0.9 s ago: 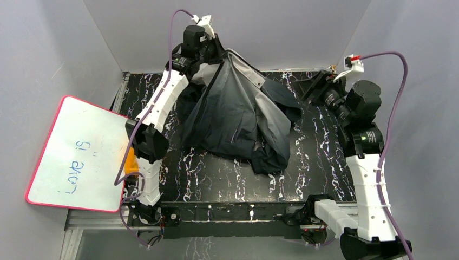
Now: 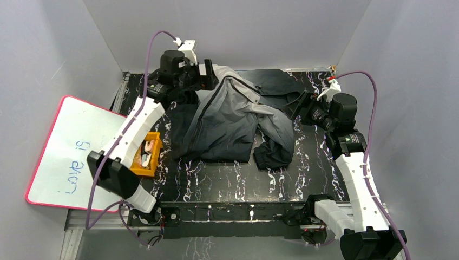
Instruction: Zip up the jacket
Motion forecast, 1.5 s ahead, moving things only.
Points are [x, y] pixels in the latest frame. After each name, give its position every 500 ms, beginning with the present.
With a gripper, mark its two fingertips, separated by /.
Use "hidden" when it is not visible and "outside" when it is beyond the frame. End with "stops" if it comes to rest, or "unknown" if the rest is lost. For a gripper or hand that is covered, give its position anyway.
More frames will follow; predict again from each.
robot's left gripper: [197, 79]/[218, 80] [167, 108]/[191, 109] [153, 125]/[177, 125] [157, 138]/[180, 140]
robot's right gripper: [282, 107]/[296, 110] [287, 118]/[305, 122] [293, 119]/[310, 127] [299, 123]/[316, 132]

